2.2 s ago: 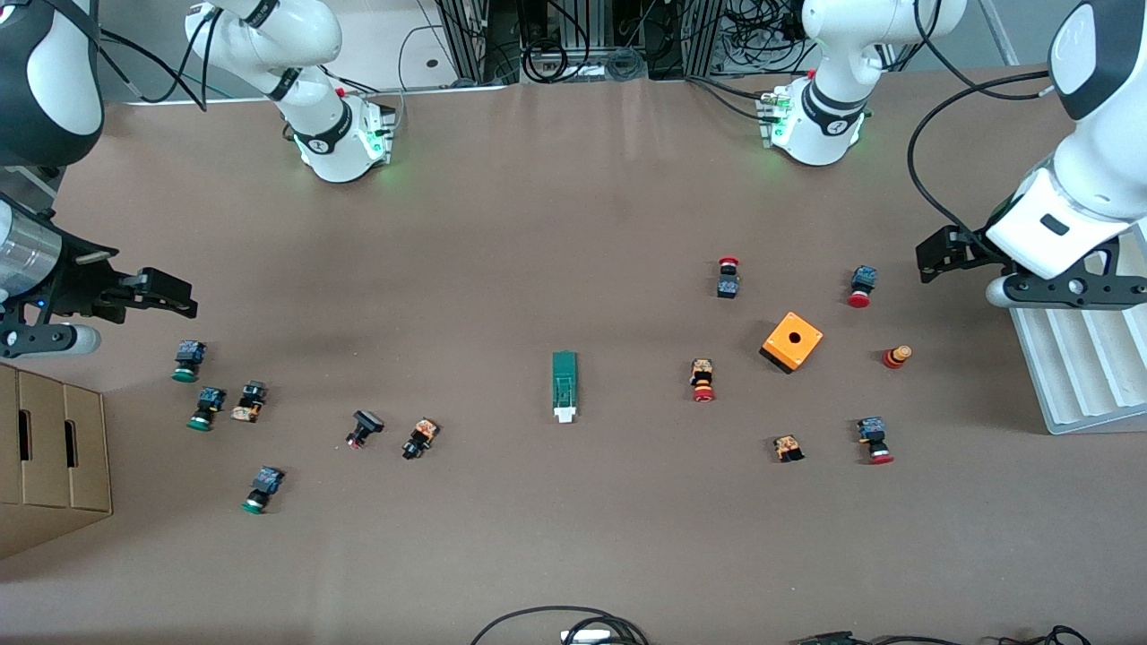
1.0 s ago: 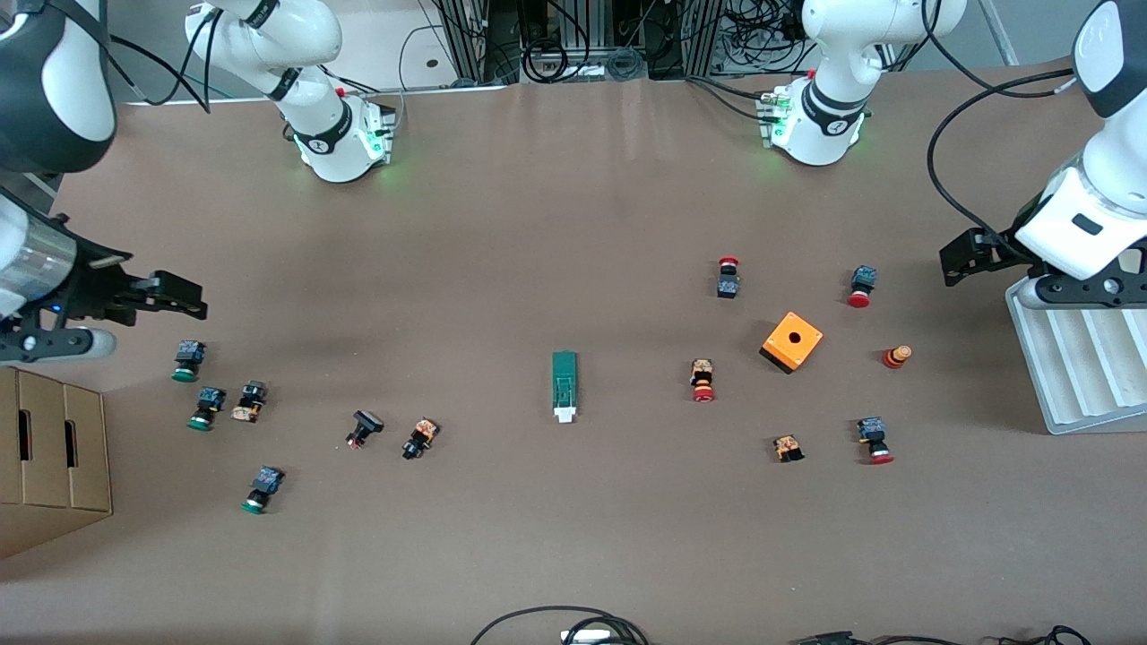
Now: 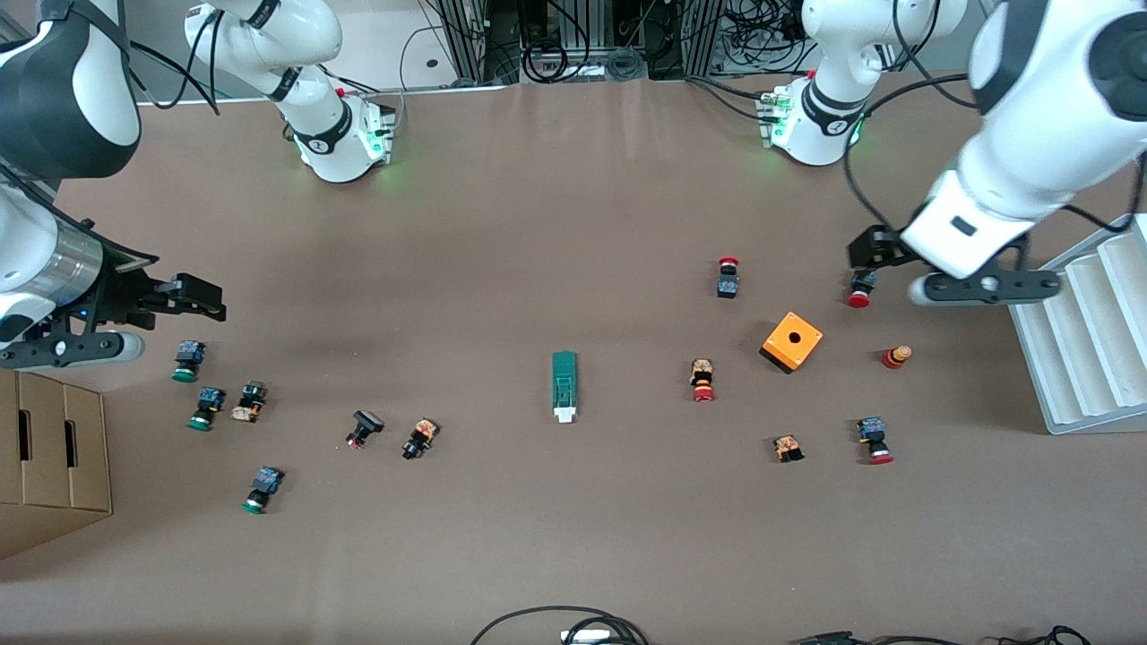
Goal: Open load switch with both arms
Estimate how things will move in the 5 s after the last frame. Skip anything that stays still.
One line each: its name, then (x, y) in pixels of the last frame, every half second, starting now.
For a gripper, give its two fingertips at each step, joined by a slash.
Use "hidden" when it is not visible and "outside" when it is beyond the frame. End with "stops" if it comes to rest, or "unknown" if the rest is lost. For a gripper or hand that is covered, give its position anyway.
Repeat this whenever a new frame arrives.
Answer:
robot's left gripper: (860, 275)/(933, 272) (731, 311)/(796, 302) (628, 345)/(687, 335) (575, 350)/(628, 338) (545, 344)/(593, 333) (545, 344)/(592, 334) (537, 331)/(583, 323) (539, 338)/(584, 333) (544, 350)/(588, 343) (543, 364)/(581, 359) (552, 365)/(580, 361)
robot's right gripper: (155, 324)/(221, 316) (149, 326)/(214, 319) (156, 331)/(220, 325) (157, 333)/(221, 326) (159, 334)/(222, 327) (178, 340)/(239, 333) (182, 342)/(242, 335) (182, 342)/(243, 335) (185, 344)/(245, 335) (192, 345)/(250, 336) (197, 347)/(253, 337)

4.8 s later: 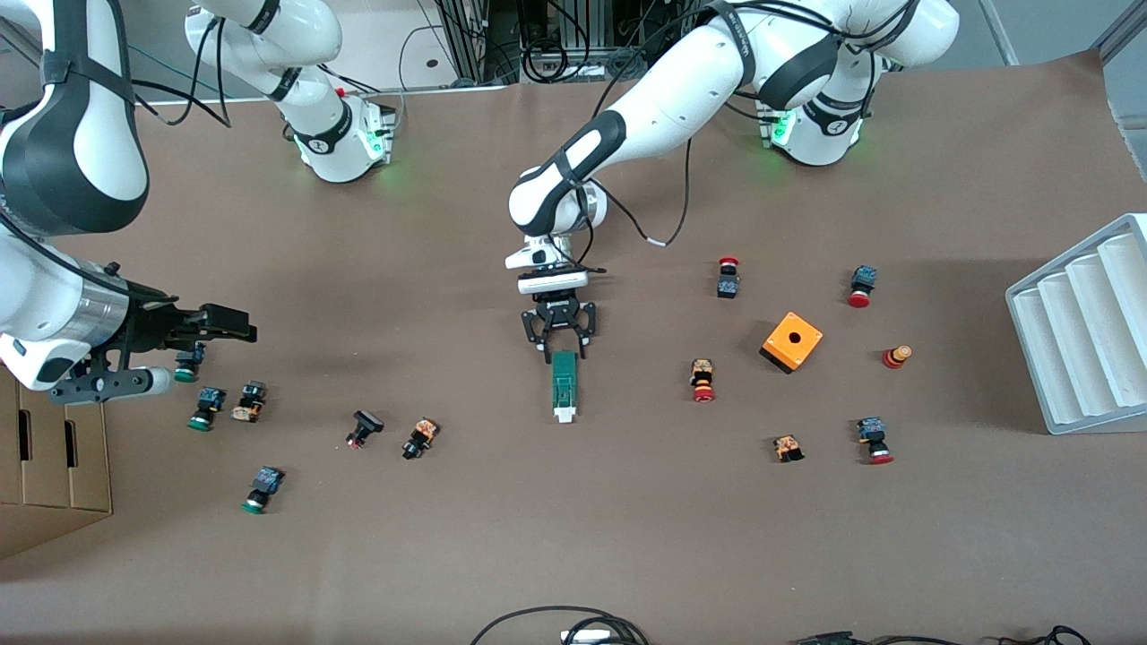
robot's right gripper: (196, 345)/(253, 337) (198, 348)/(254, 337) (221, 347)/(273, 334) (278, 364)/(327, 347) (338, 384)/(388, 355) (387, 405)/(431, 366) (430, 413)/(464, 367) (457, 415)/(488, 368) (487, 416)/(507, 367) (526, 422)/(541, 373) (537, 438)/(551, 390)

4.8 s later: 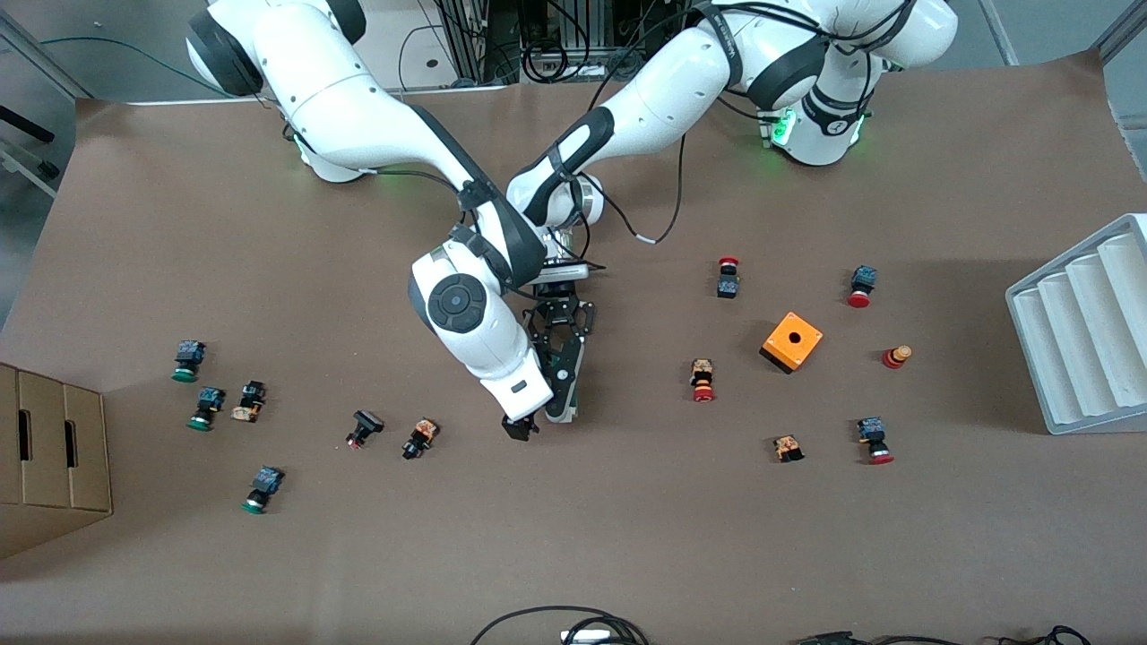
robot's right gripper: (535, 429)/(548, 380) (538, 443)/(552, 396) (548, 440)/(560, 394) (551, 441)/(561, 396) (554, 441)/(565, 397) (557, 441)/(568, 399) (561, 441)/(573, 399) (563, 440)/(573, 402) stops

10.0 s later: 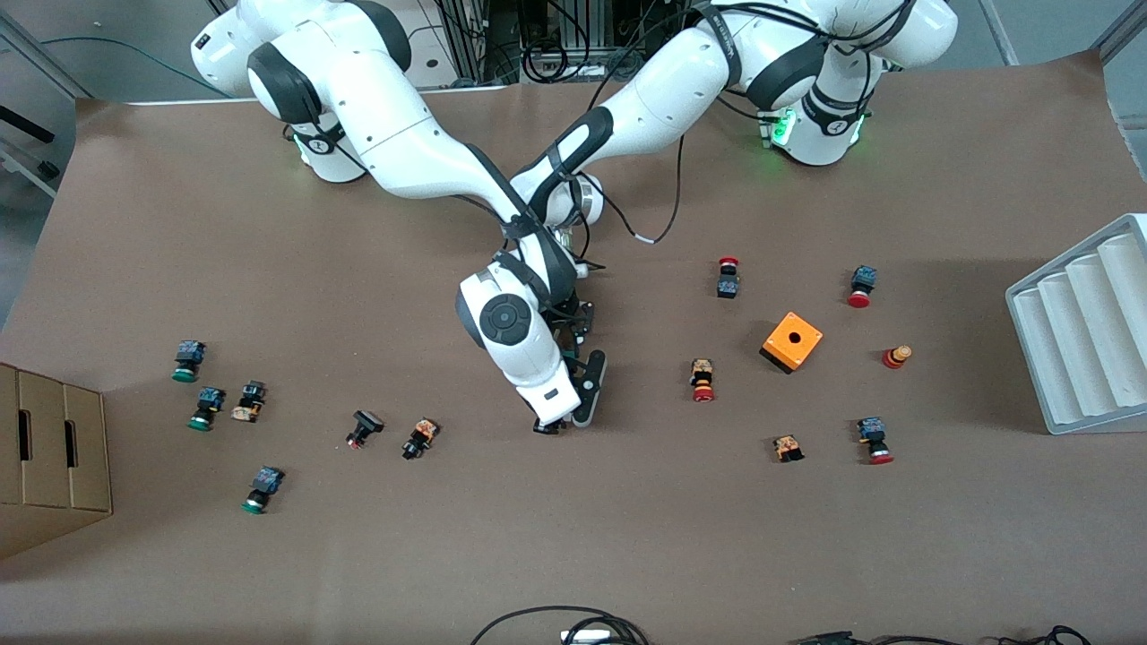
robot's right gripper: (562, 425)/(568, 403) (560, 424)/(566, 403) (561, 424)/(566, 405) (561, 423)/(566, 406) (561, 423)/(566, 406) (561, 419)/(566, 402) (561, 415)/(566, 398) (561, 412)/(566, 395) (561, 406)/(566, 389) (568, 392)/(572, 376) (566, 390)/(570, 374)

